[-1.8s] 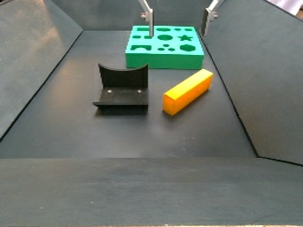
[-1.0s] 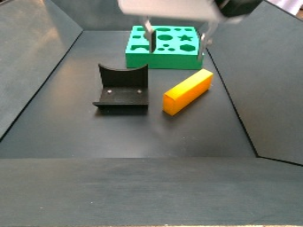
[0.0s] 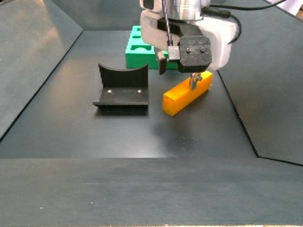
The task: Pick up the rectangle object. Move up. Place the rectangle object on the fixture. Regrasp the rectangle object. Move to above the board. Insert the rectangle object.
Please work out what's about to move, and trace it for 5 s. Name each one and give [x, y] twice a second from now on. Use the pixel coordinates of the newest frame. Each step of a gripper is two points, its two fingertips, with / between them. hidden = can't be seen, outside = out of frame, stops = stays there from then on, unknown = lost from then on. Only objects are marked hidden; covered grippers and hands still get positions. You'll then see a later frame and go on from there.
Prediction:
orange rectangular block: [188, 92] [188, 92] [188, 92] [188, 92] [188, 90] [188, 87] [191, 72] [194, 53] [194, 35] [179, 27] [162, 27]
gripper: [163, 74]/[190, 87] [165, 72]/[193, 85] [171, 87]/[198, 100] [182, 89]/[194, 95] [182, 89]/[194, 95] [181, 87]/[193, 93] [184, 71]/[197, 77] [186, 54]/[201, 59] [190, 28]/[206, 33] [171, 26]/[188, 29] [152, 27]/[169, 28]

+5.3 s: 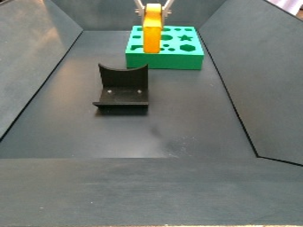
orange rectangular block: [153, 27] [137, 25] [123, 25] [121, 29] [123, 46] [123, 63] [122, 69] stops
gripper: [144, 27]/[161, 28] [128, 24]/[146, 25] [113, 22]/[131, 23] [112, 20]/[130, 21] [114, 42]/[131, 42] [113, 67]/[129, 66] [113, 67]/[129, 67] [101, 58]/[137, 58] [96, 30]/[135, 30] outside outside

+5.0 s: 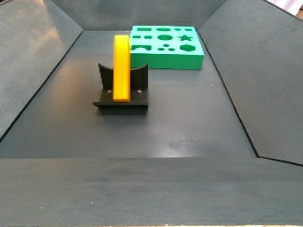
orange rectangular block: [122, 69] [122, 69] [122, 69] [122, 69] [122, 69] [122, 69] [122, 69] [122, 69] [121, 67] [116, 51] [107, 31]
gripper: outside outside outside outside outside outside [102, 12]/[141, 8] [105, 41]/[141, 38] [113, 58]/[134, 56] [108, 40]/[124, 40] [97, 12]/[115, 13]

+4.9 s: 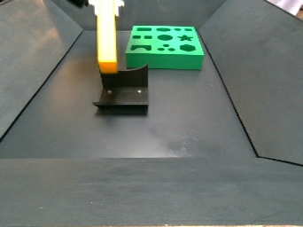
gripper: [99, 17]/[117, 18] outside outside outside outside outside outside outside outside outside outside

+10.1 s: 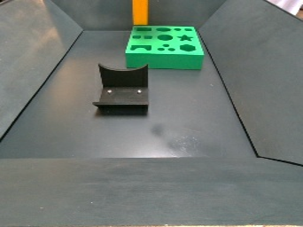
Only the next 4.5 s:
orange rectangular block: hidden hidden [141, 1] [141, 2] [142, 3] [142, 4] [143, 5] [143, 5] [144, 8] [145, 14]
gripper: outside outside outside outside outside outside outside outside outside [146, 0]/[146, 3]

